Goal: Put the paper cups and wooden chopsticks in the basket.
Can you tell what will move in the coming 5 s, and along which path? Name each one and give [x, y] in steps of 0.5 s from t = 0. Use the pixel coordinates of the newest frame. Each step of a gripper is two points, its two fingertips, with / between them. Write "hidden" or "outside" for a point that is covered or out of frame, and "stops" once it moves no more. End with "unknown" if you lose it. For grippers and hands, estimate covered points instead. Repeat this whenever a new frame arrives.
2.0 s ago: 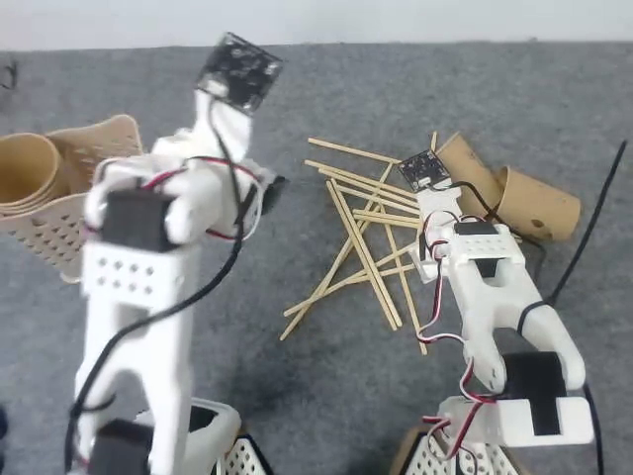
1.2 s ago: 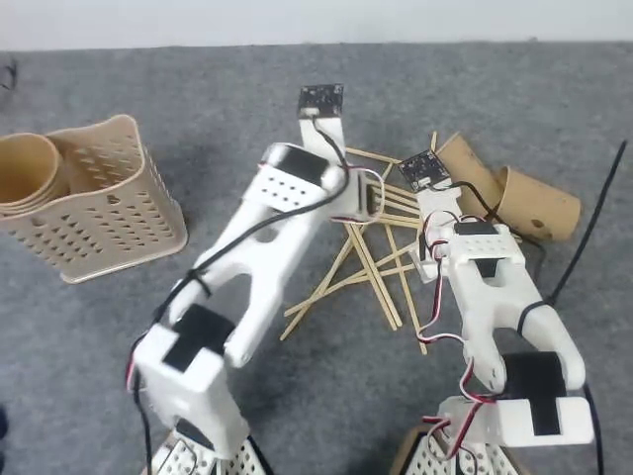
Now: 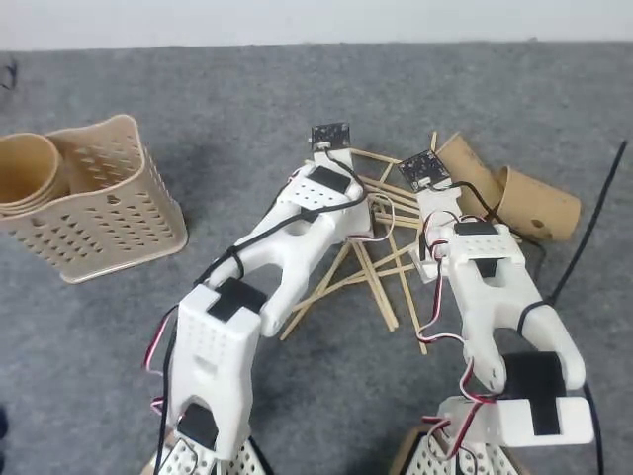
wooden chopstick: [361, 256] [350, 266] [353, 268] [349, 267] [345, 268] [347, 271] [325, 260] [312, 228] [293, 177] [229, 90] [105, 86]
wooden chopstick: [366, 252] [355, 257] [357, 260] [351, 261] [342, 263] [336, 263] [311, 253] [296, 230] [264, 213] [208, 262] [229, 338]
wooden chopstick: [356, 230] [346, 229] [344, 232] [342, 235] [341, 237] [335, 237] [312, 237] stops
wooden chopstick: [330, 273] [341, 280] stops
left gripper: [332, 220]/[364, 218] [340, 221]/[351, 220] [337, 222]/[347, 221] [335, 221]/[345, 221] [336, 221]/[345, 221] [330, 221]/[338, 221] [301, 214]/[310, 214] [293, 186]/[302, 187] [283, 143]/[291, 145] [221, 80]/[231, 81] [87, 41]/[103, 37]

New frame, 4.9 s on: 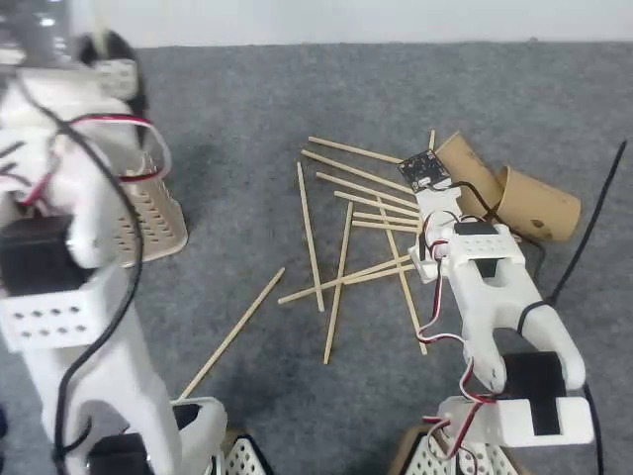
brown paper cup: [469, 178] [469, 178] [468, 178] [464, 180] [460, 181] [457, 181] [456, 180] [459, 180] [497, 191] [528, 204] [536, 211]
brown paper cup: [534, 205] [534, 205] [534, 205] [536, 206] [537, 206] [537, 206] [535, 206] [535, 206] [562, 221] [581, 247] [583, 269]
wooden chopstick: [111, 84] [83, 94] [63, 106] [69, 128] [75, 150] [79, 163] stops
wooden chopstick: [424, 199] [424, 199] [424, 199] [424, 199] [424, 199] [424, 199] [424, 199] [424, 199] [429, 198] [453, 196] [479, 193]
left gripper: [91, 35]/[107, 31] [71, 69]/[86, 63] [67, 104]/[85, 98] [125, 144]/[161, 142] [183, 184]/[238, 185] [223, 219]/[286, 222] [229, 225]/[288, 229] stops
right gripper: [450, 226]/[480, 210] [449, 226]/[479, 210] [451, 224]/[479, 209] [461, 218]/[486, 204] [472, 212]/[492, 200] [474, 193]/[491, 183] [451, 157]/[465, 147] [438, 155]/[451, 145] [481, 170]/[493, 162] [526, 194]/[539, 186] [551, 216]/[566, 209]

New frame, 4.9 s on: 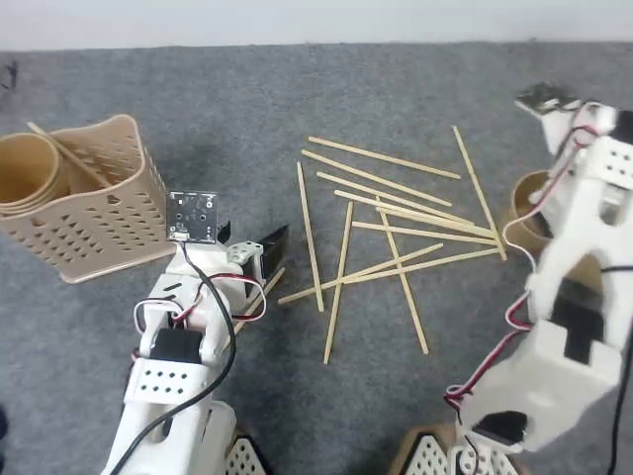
brown paper cup: [536, 212] [535, 208] [536, 206] [537, 205] [536, 209] [526, 202] [502, 175] [406, 169] [340, 180] [310, 201] [298, 207]
left gripper: [229, 221]/[288, 225] [229, 221]/[288, 225] [229, 221]/[288, 225] [229, 221]/[288, 225] [230, 221]/[288, 226] [238, 216]/[297, 223] [258, 200]/[319, 212] [264, 195]/[328, 193] [259, 193]/[321, 185] [257, 189]/[297, 182] [254, 192]/[271, 184]
right gripper: [548, 219]/[562, 212] [562, 207]/[581, 200] [567, 199]/[590, 191] [565, 194]/[591, 184] [562, 198]/[581, 190] [550, 195]/[560, 191] [527, 169]/[537, 165] [432, 161]/[442, 157] [367, 165]/[377, 160] [339, 180]/[349, 173] [327, 184]/[339, 176]

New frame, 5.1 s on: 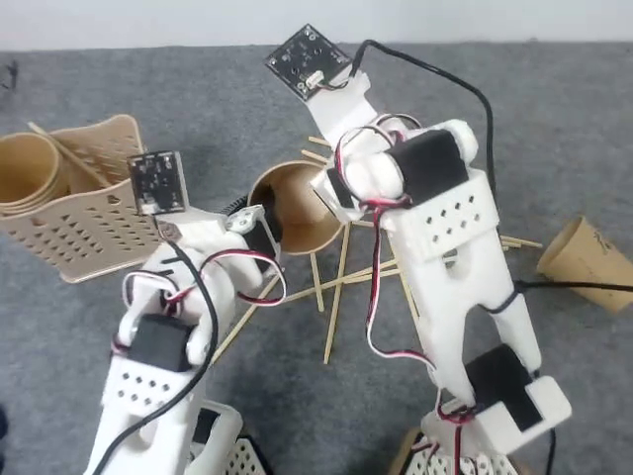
brown paper cup: [296, 207] [302, 183] [267, 183] [284, 197] [282, 204] [223, 164] [109, 121] [4, 101] [24, 134] [39, 146] [35, 159]
left gripper: [253, 193]/[266, 185] [259, 168]/[271, 173] [226, 170]/[237, 179] [240, 189]/[252, 185] [234, 193]/[246, 188] [163, 147]/[179, 142] outside outside [0, 121]/[0, 119] [0, 135]/[6, 132] [0, 148]/[4, 145]
right gripper: [325, 184]/[337, 176] [334, 176]/[420, 116] [339, 251]/[408, 181] [334, 251]/[398, 181] [355, 225]/[424, 163] [429, 205]/[492, 163] [458, 208]/[513, 174] [454, 212]/[509, 176] [454, 211]/[509, 174] [443, 214]/[497, 177] [436, 218]/[491, 180]

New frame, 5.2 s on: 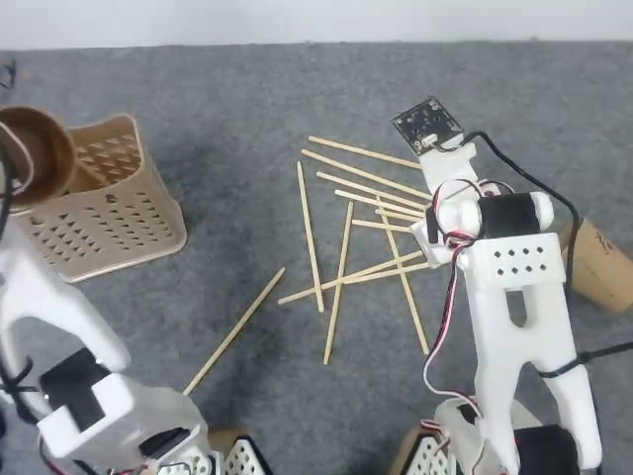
brown paper cup: [28, 161] [20, 159] [19, 169] stops
brown paper cup: [596, 265] [596, 265] [596, 265] [596, 265] [596, 265] [597, 266] [597, 267] [598, 269] [621, 282] hidden hidden
left gripper: [0, 150]/[0, 147] outside outside [10, 193]/[67, 190] [92, 224]/[151, 222] [160, 250]/[221, 250] [176, 258]/[237, 259] [192, 266]/[253, 267] [196, 267]/[257, 269] stops
right gripper: [435, 220]/[490, 182] [435, 220]/[490, 182] [434, 220]/[489, 183] [459, 222]/[517, 189] [502, 222]/[558, 200] [533, 223]/[585, 209] [542, 226]/[590, 214] [552, 229]/[594, 220] [588, 253]/[625, 248] outside outside

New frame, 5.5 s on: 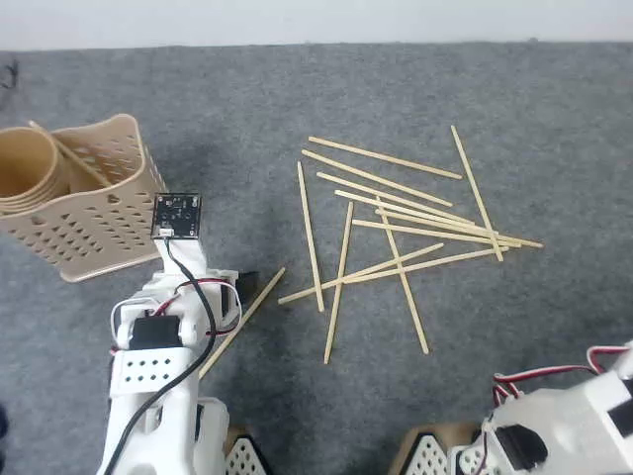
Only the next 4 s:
brown paper cup: hidden hidden [631, 336] [583, 315] [514, 283] [517, 284] [518, 283] [520, 279] [521, 269]
right gripper: outside outside outside outside [561, 245]/[589, 236] [557, 279]/[594, 274] [542, 320]/[585, 323] [528, 313]/[569, 322] [518, 298]/[550, 309]

